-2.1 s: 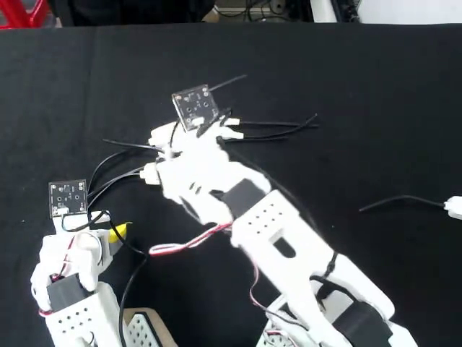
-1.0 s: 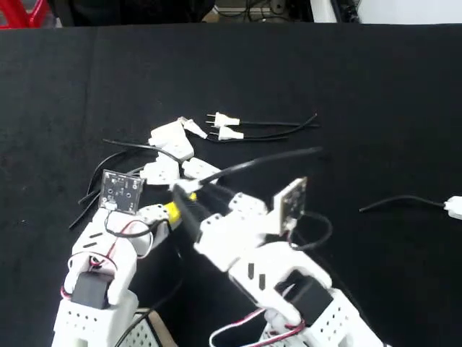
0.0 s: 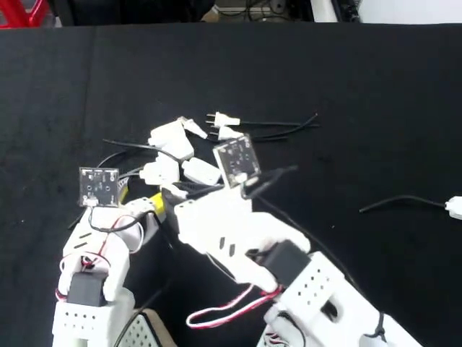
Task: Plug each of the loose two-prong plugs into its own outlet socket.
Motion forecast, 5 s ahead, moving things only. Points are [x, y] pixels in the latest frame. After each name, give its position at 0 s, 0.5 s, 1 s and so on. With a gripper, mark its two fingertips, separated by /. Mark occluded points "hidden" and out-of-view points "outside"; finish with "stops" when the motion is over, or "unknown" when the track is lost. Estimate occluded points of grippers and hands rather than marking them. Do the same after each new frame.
white two-prong plug with black cord: [174, 191] [180, 185] [195, 194] [194, 190] [192, 188] [192, 186] [189, 196] [184, 209] [179, 223] [255, 222] [281, 231]
left gripper: [172, 187]/[128, 178] [173, 186]/[124, 181] [169, 185]/[115, 184] [149, 200]/[102, 191] [129, 211]/[88, 202] [125, 213]/[85, 205] stops
right gripper: [163, 190]/[175, 183] [177, 189]/[186, 179] [217, 198]/[217, 188] [215, 194]/[215, 184] [206, 193]/[206, 183] [201, 191]/[201, 181] [194, 197]/[197, 191] [186, 206]/[193, 205] [178, 214]/[188, 218] [249, 214]/[260, 213] [273, 222]/[284, 219]

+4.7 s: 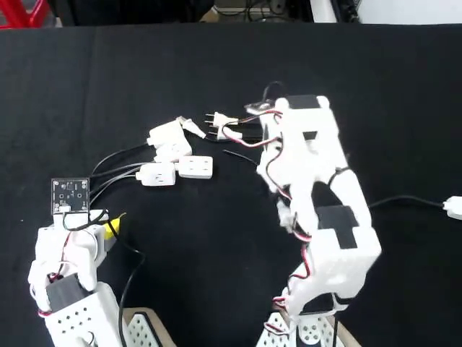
white two-prong plug with black cord: [285, 215] [279, 242] [278, 248] [277, 253] [279, 255] [277, 247] [253, 215] [242, 169] [296, 156] hidden hidden
left gripper: [125, 213]/[85, 205] [125, 213]/[85, 205] [125, 213]/[85, 205] [125, 213]/[85, 205] [125, 213]/[85, 205] [125, 213]/[85, 205] [125, 213]/[85, 205] [136, 208]/[96, 199] [188, 183]/[141, 170] [192, 145]/[147, 143] [175, 162]/[136, 161]
right gripper: [278, 208]/[289, 205] [269, 231]/[281, 228] [269, 241]/[280, 237] [268, 252]/[280, 246] [271, 265]/[282, 256] [268, 248]/[282, 241] [246, 214]/[259, 210] [234, 169]/[249, 165] [292, 158]/[304, 152] [298, 156]/[310, 150] [298, 156]/[310, 150]

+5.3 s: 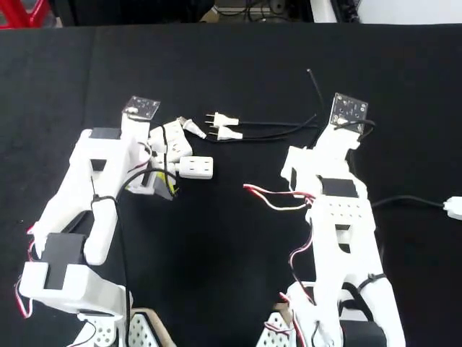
white outlet socket with black cord: [157, 174] [157, 176] [159, 186] [162, 196] [164, 205] [164, 205] [164, 205] [167, 194] hidden hidden [174, 203]
white outlet socket with black cord: [195, 167] [195, 167] [196, 176] [197, 184] [198, 191] [198, 191] [198, 190] [198, 172] [198, 168] stops
left gripper: [175, 194]/[136, 181] [174, 147]/[134, 149] [167, 162]/[127, 165] [164, 191]/[123, 189] [163, 220]/[122, 212] [174, 220]/[135, 201] [170, 223]/[148, 195] [161, 221]/[145, 194] [163, 220]/[146, 194] [166, 218]/[150, 194] [171, 217]/[159, 196]

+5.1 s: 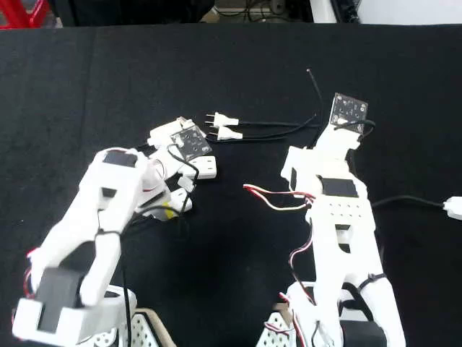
white two-prong plug with black cord: hidden hidden hidden [330, 155] [332, 164] [280, 182] [256, 193] [244, 202] [237, 206] [241, 202] [243, 201]
white outlet socket with black cord: [174, 203] [196, 208] [218, 213] [231, 215] stops
left gripper: [172, 216]/[161, 197] [197, 221]/[186, 201] [222, 225]/[212, 204] [245, 232]/[221, 206] [239, 231]/[212, 200] [186, 210]/[146, 198] [170, 211]/[128, 202] [165, 217]/[125, 208] [162, 221]/[123, 211] stops
right gripper: [298, 156]/[310, 150] [306, 157]/[319, 152] [314, 159]/[327, 154] [320, 154]/[335, 154] [324, 163]/[339, 163] [273, 185]/[287, 180] [250, 196]/[263, 190] [237, 204]/[251, 198] [230, 206]/[244, 201] [233, 201]/[248, 197] [236, 201]/[250, 197]

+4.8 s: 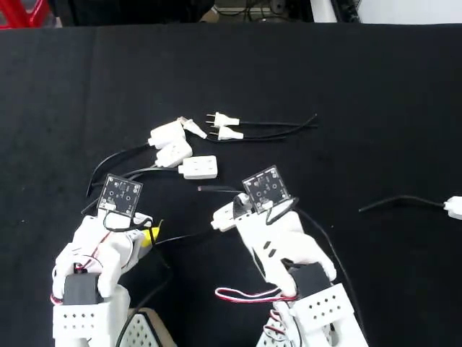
white two-prong plug with black cord: [243, 200] [243, 203] [241, 208] [242, 212] hidden hidden hidden hidden hidden hidden [357, 173]
white outlet socket with black cord: [232, 215] [232, 215] [231, 219] [231, 221] [279, 218] [326, 215] [336, 190] [346, 166] [342, 175] stops
right gripper: [236, 200]/[250, 196] [236, 202]/[250, 199] [234, 209]/[248, 205] [234, 213]/[249, 207] [282, 211]/[296, 209] [329, 210]/[344, 210] [341, 186]/[355, 187] [354, 163]/[367, 164] [326, 156]/[349, 158] [285, 134]/[318, 134] [242, 141]/[269, 147]

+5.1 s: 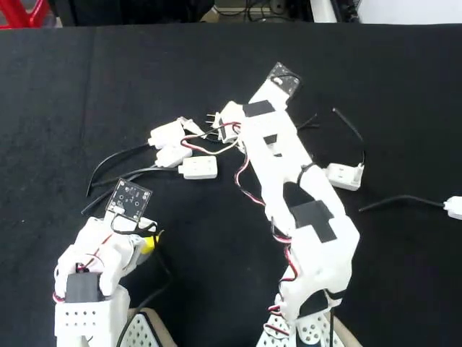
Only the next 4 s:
white outlet socket with black cord: [199, 168] [199, 168] [199, 168] [198, 175] [195, 200] [192, 223] [192, 231] [192, 231] [192, 235]
left gripper: [163, 231]/[126, 215] [157, 200]/[118, 194] [150, 169]/[110, 172] [148, 159]/[106, 168] [144, 194]/[101, 197] [147, 223]/[102, 217] [178, 209]/[132, 201] [177, 195]/[132, 200] [163, 227]/[118, 232]
right gripper: [240, 143]/[265, 152] [230, 146]/[257, 150] [221, 149]/[248, 148] [206, 161]/[233, 155] [191, 191]/[215, 180] [211, 196]/[236, 183] [281, 171]/[309, 164] [331, 188]/[359, 188] [336, 191]/[364, 194]

